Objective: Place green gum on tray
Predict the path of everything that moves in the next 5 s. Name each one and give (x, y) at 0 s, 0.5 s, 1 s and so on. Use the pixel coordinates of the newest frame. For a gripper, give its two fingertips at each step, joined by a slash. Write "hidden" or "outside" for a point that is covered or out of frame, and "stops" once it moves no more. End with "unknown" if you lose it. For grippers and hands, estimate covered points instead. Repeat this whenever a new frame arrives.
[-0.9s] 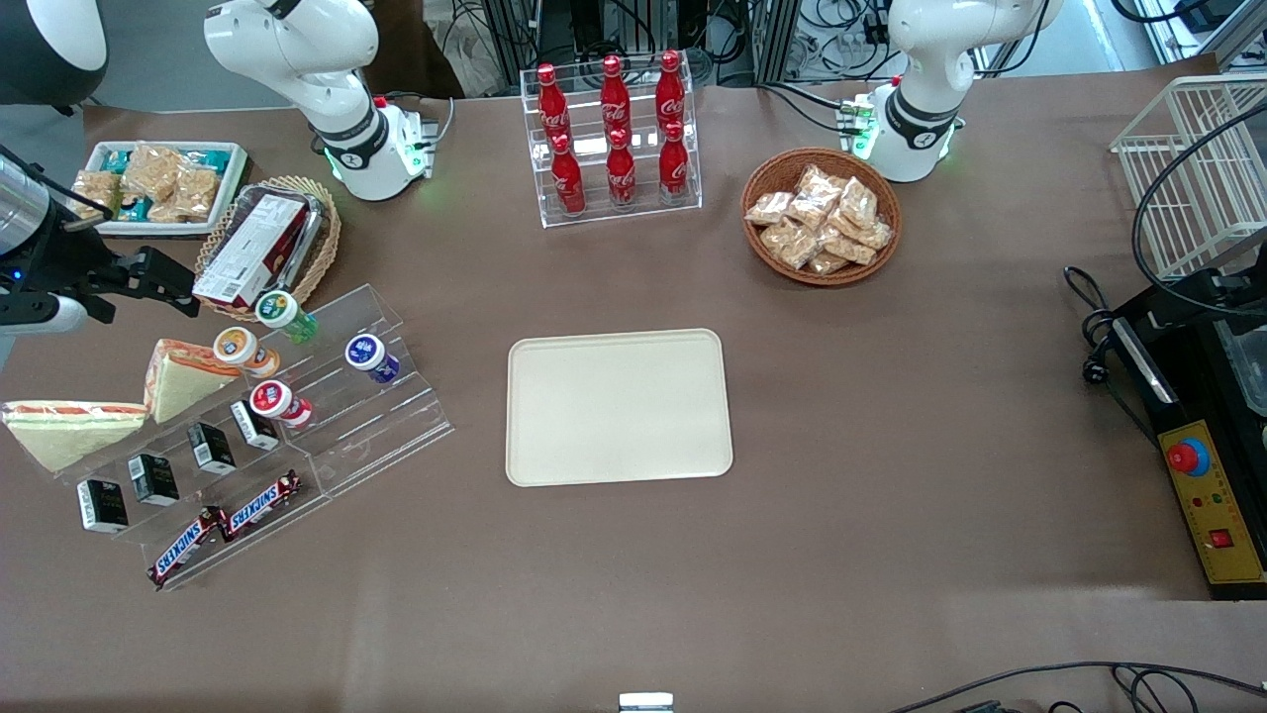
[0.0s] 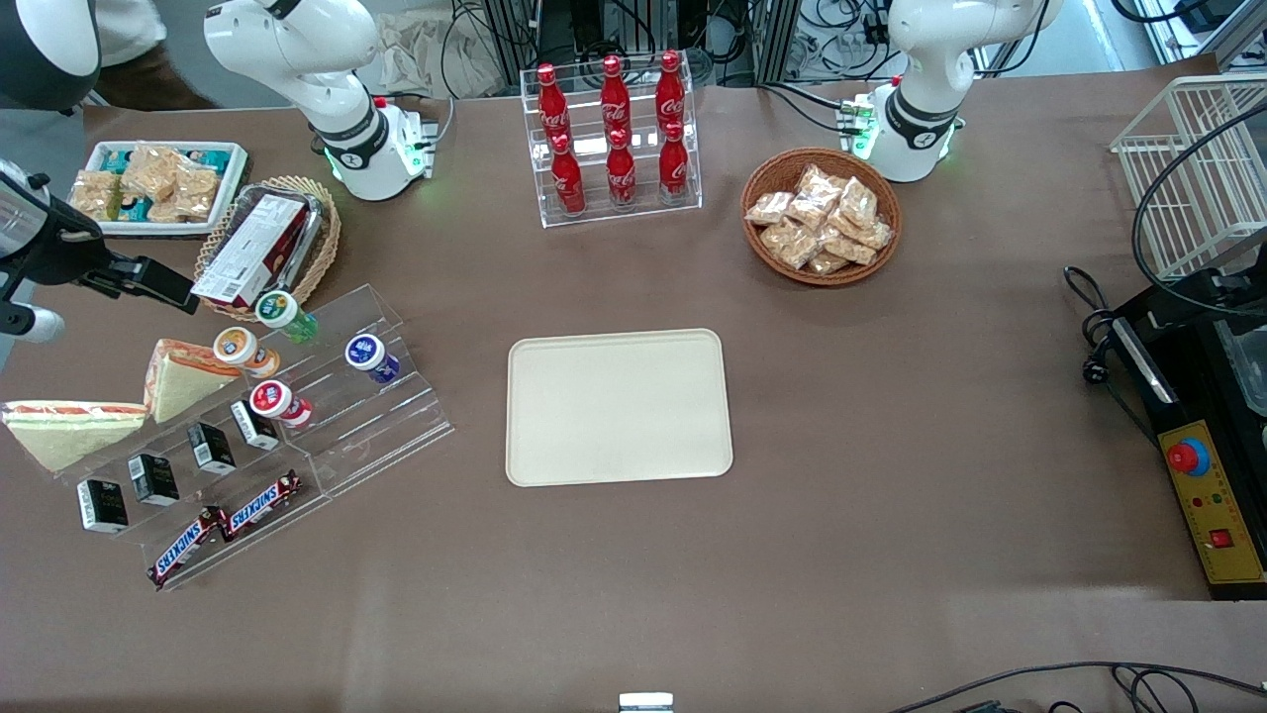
green gum bottle: (285, 315) (285, 315) (285, 315) (285, 315) (285, 315) (285, 315) (288, 318) (275, 307) (264, 271) (307, 255) (419, 288)
gripper: (126, 291)/(194, 306) (145, 291)/(203, 313) (207, 292)/(256, 313) (240, 297)/(284, 318) (253, 297)/(296, 317) (261, 301)/(303, 321) (273, 308)/(300, 321) (261, 297)/(289, 310) (200, 243)/(235, 255) (273, 225)/(311, 236) (435, 278)/(469, 296)

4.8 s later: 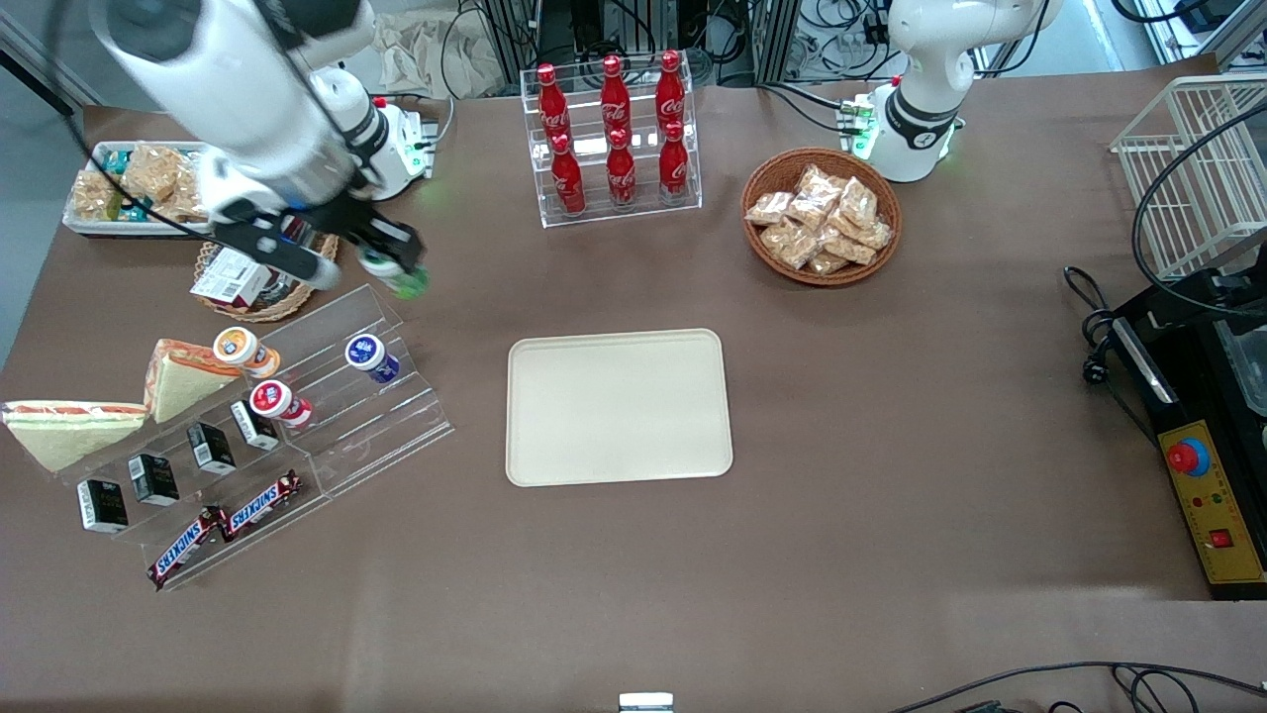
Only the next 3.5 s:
green gum bottle: (400, 273) (456, 316) (513, 359) (536, 377) stops
gripper: (380, 253)/(416, 269) (483, 325)/(514, 344) (523, 362)/(548, 379) (526, 365)/(549, 381) (517, 358)/(554, 384) (490, 345)/(535, 370) (403, 295)/(466, 316) (197, 327)/(273, 328)

